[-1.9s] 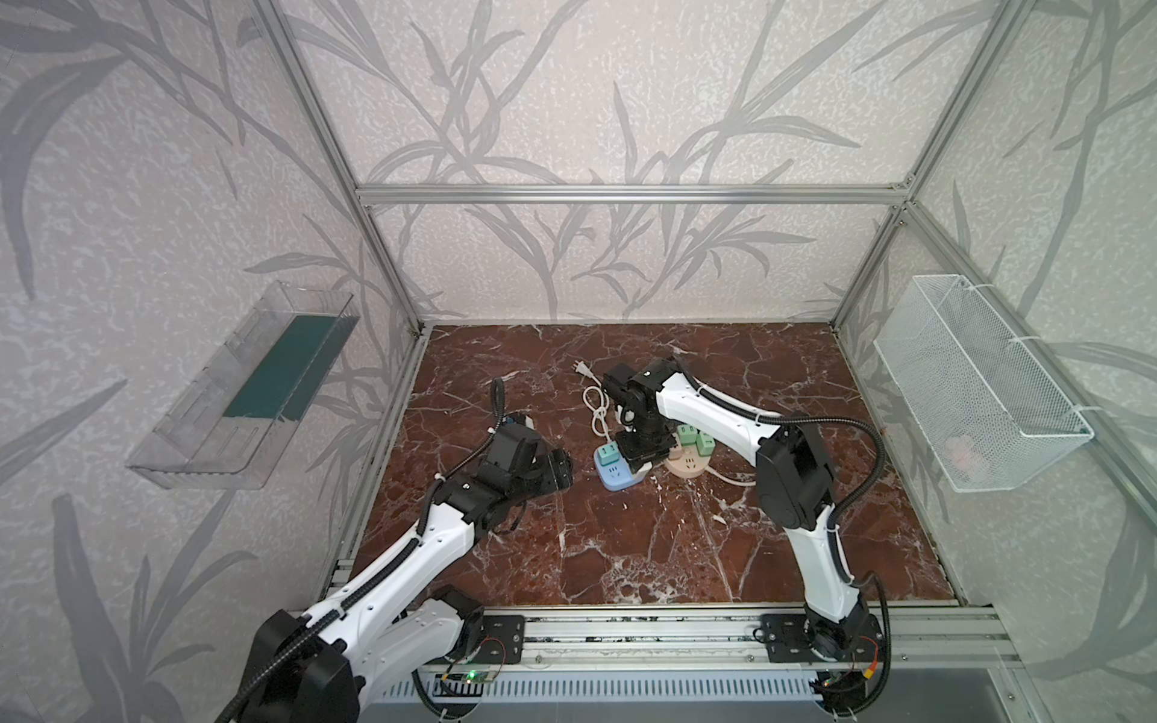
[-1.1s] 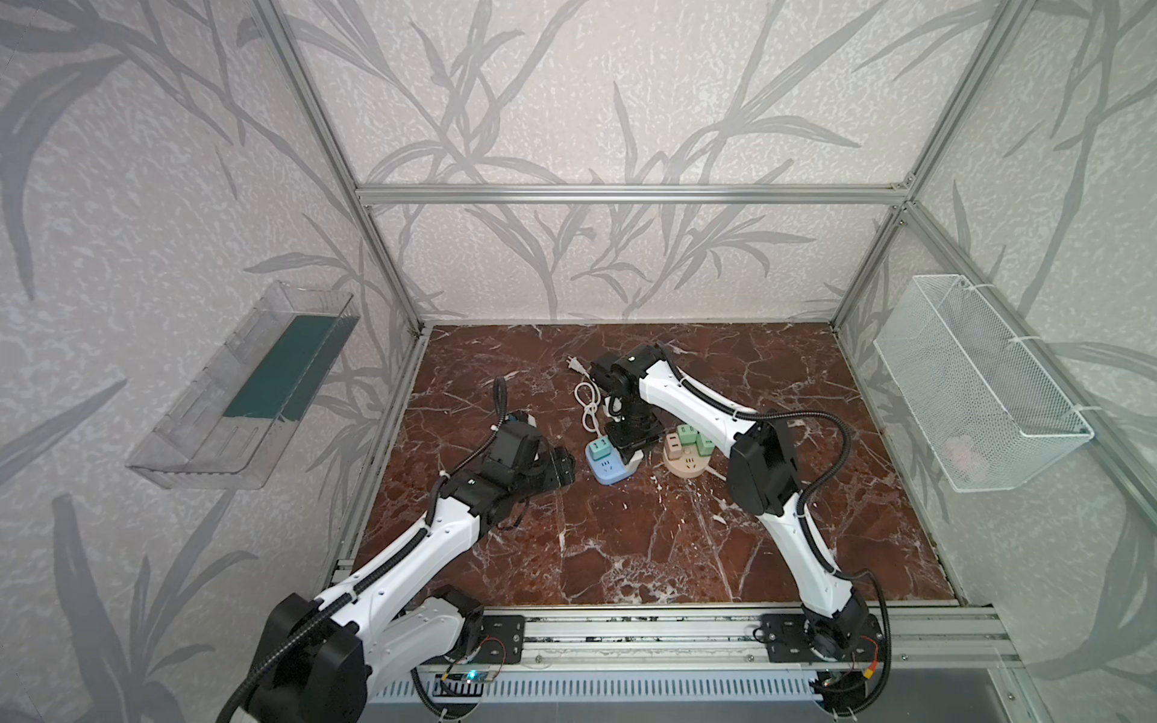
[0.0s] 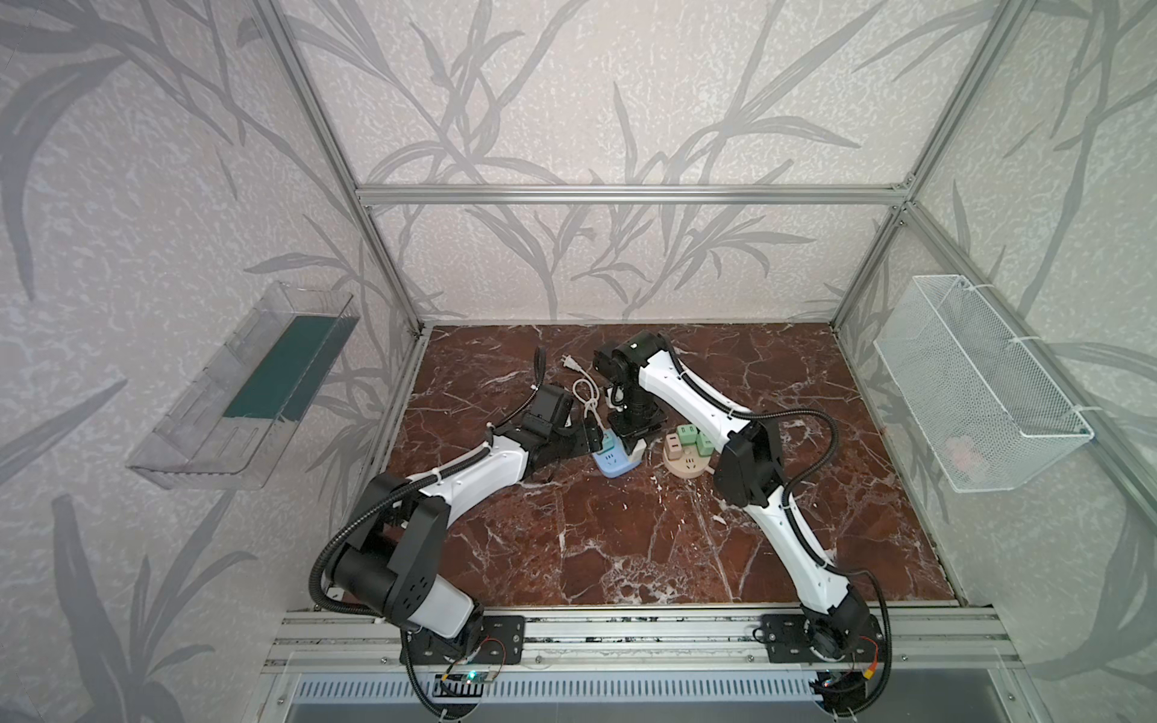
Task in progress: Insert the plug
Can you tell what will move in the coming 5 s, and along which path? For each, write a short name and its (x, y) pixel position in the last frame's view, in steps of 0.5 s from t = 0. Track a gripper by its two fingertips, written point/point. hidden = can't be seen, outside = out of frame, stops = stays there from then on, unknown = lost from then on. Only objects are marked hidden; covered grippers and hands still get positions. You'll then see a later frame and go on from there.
right gripper: (627, 452)/(645, 441) (621, 445)/(639, 436) (617, 448)/(635, 439) (634, 466)/(650, 453) (632, 472)/(648, 458) (626, 476)/(642, 461) (617, 472)/(638, 457) stops

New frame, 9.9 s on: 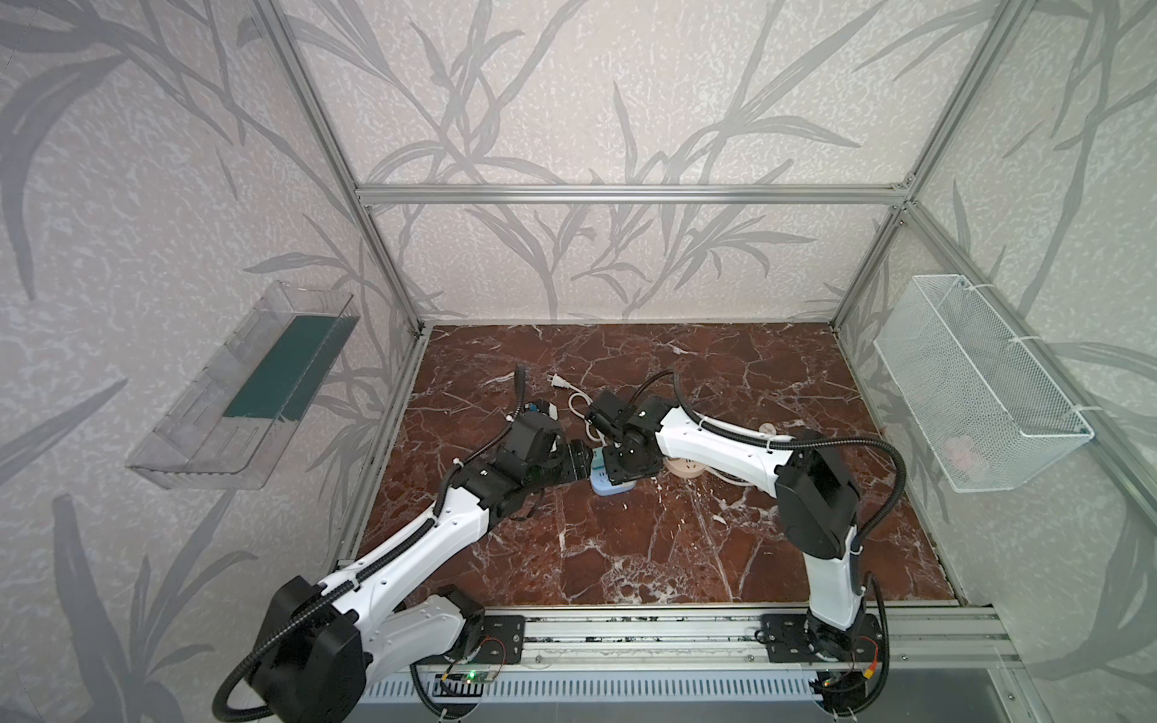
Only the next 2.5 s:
left gripper: (591, 475)/(589, 454) (586, 474)/(582, 450) (551, 434)/(513, 427) (492, 436)/(454, 434) (498, 425)/(450, 431) (501, 421)/(448, 430)
right gripper: (615, 481)/(634, 475) (620, 484)/(615, 454) (692, 459)/(691, 428) (707, 486)/(701, 457) (734, 445)/(735, 424) (751, 442)/(761, 427)

